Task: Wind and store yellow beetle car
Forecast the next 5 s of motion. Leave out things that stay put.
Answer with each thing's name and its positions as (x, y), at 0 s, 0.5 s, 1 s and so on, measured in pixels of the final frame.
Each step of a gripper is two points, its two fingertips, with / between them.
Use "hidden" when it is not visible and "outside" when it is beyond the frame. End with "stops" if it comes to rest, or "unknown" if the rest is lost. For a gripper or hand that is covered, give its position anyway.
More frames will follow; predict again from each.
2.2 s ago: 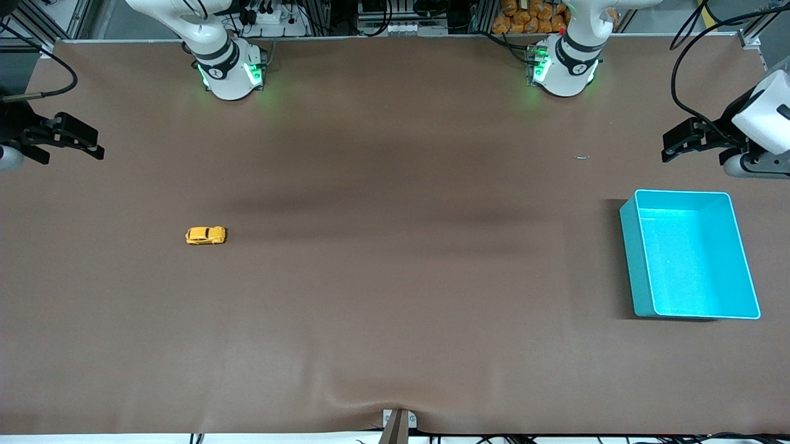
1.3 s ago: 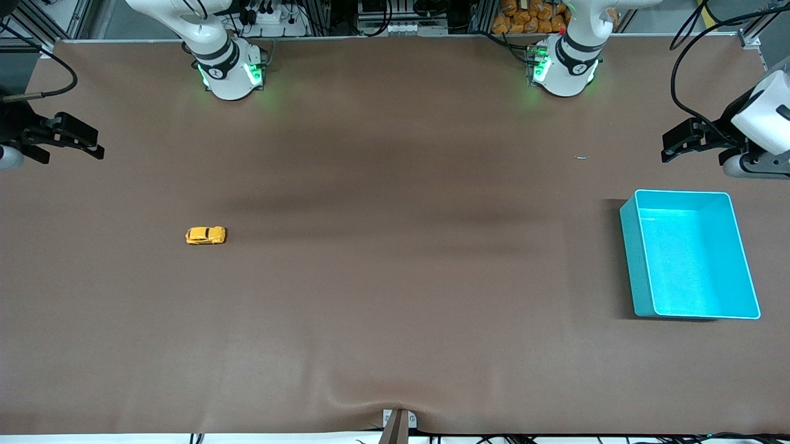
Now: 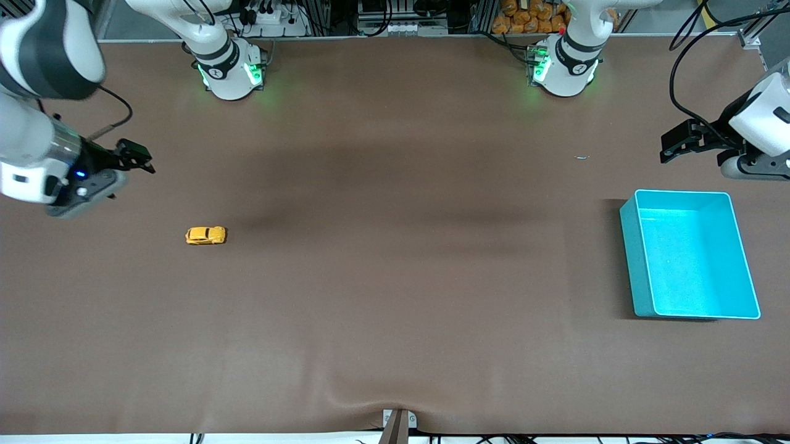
robot's right gripper: (113, 193)/(150, 170) (149, 208)/(174, 179) (162, 214)/(181, 182) (176, 217)/(187, 184) (192, 225)/(200, 193) (196, 234)/(204, 203) (188, 242)/(195, 212) (190, 245)/(196, 216) (193, 244)/(198, 220) (198, 242)/(201, 223) (200, 240)/(203, 226)

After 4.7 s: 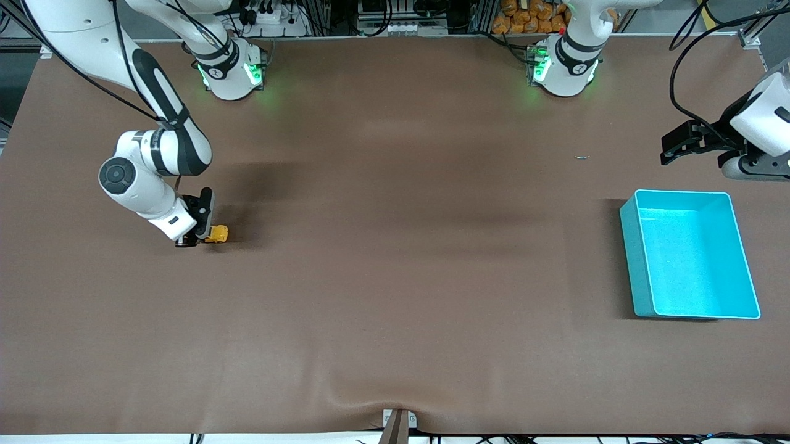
yellow beetle toy car: (209, 234) (208, 234) (205, 234) (199, 234) (192, 235) (184, 236) (174, 236) (164, 236) (154, 236) (171, 236) (259, 245)
robot's right gripper: (200, 240)/(202, 226) (200, 240)/(203, 226) (196, 240)/(198, 226) (188, 241)/(190, 227) (184, 241)/(186, 227) (174, 241)/(177, 228) (164, 242)/(167, 228) (153, 242)/(155, 228) (143, 242)/(146, 228) (125, 241)/(132, 211) (111, 242)/(118, 210)

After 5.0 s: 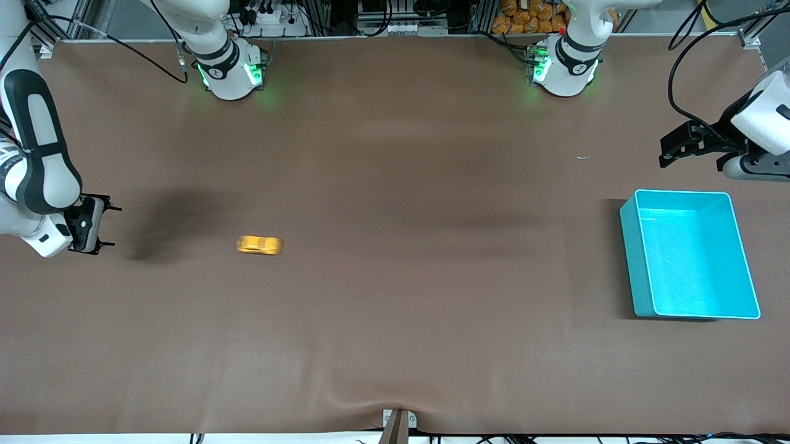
yellow beetle toy car: (259, 245) (400, 250) (526, 252) (576, 250) (586, 250) stops
robot's left gripper: (663, 163)/(716, 166) (663, 163)/(716, 166) (660, 164)/(712, 168) (637, 180)/(684, 177) (609, 201)/(647, 191) (600, 223)/(629, 203) (596, 242)/(613, 213) (597, 254)/(599, 223) (593, 259)/(591, 227) (589, 262)/(586, 232) (587, 259)/(586, 243)
robot's right gripper: (111, 242)/(118, 210) (110, 245)/(118, 213) (96, 256)/(107, 222) (79, 252)/(111, 217) (87, 216)/(133, 199) (62, 188)/(111, 179) (55, 170)/(103, 166) (47, 167)/(95, 164) (42, 162)/(91, 159) (32, 159)/(83, 157) (21, 152)/(73, 151)

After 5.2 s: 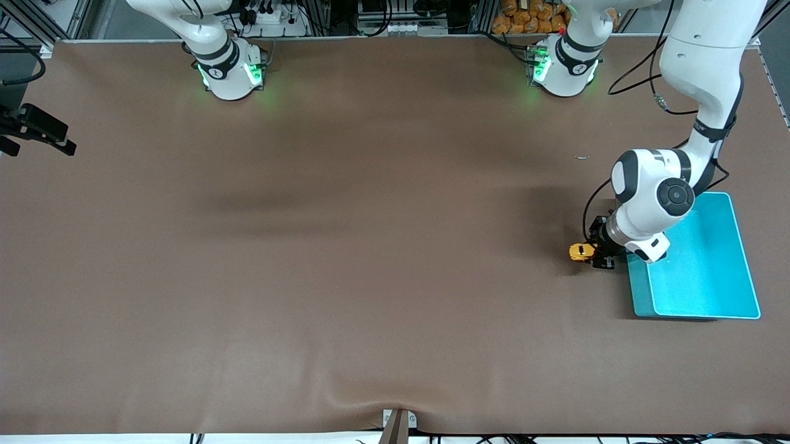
yellow beetle toy car: (590, 252) (609, 259) (638, 261) (671, 263) (695, 259) (704, 250) (700, 253) (696, 256) (690, 259) (679, 262) (669, 265)
robot's left gripper: (589, 261)/(587, 246) (603, 267)/(605, 251) (643, 271)/(650, 256) (669, 271)/(680, 258) (686, 262)/(700, 252) (694, 248)/(712, 243) (687, 242)/(705, 239) (680, 248)/(698, 246) (679, 260)/(697, 258) (669, 262)/(685, 260) (663, 263)/(688, 261)

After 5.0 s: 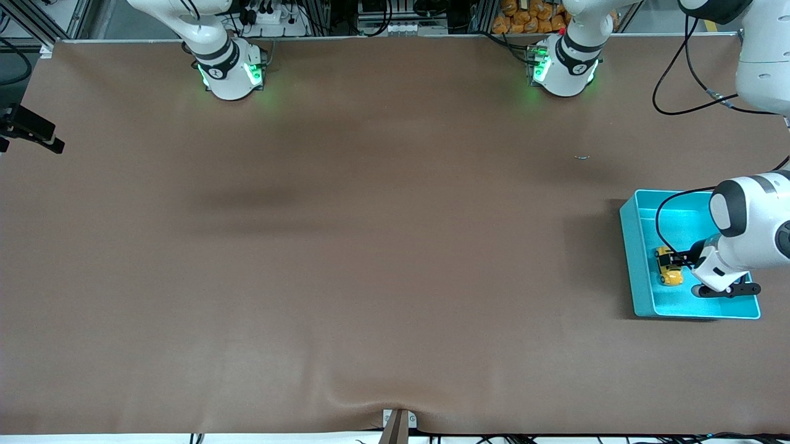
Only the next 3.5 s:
robot's left gripper: (663, 263)/(688, 261) (665, 269)/(700, 266) (679, 263)/(719, 260) (666, 232)/(708, 227) (635, 178)/(681, 176) (634, 149)/(682, 148) (624, 149)/(674, 150) (617, 145)/(668, 149)

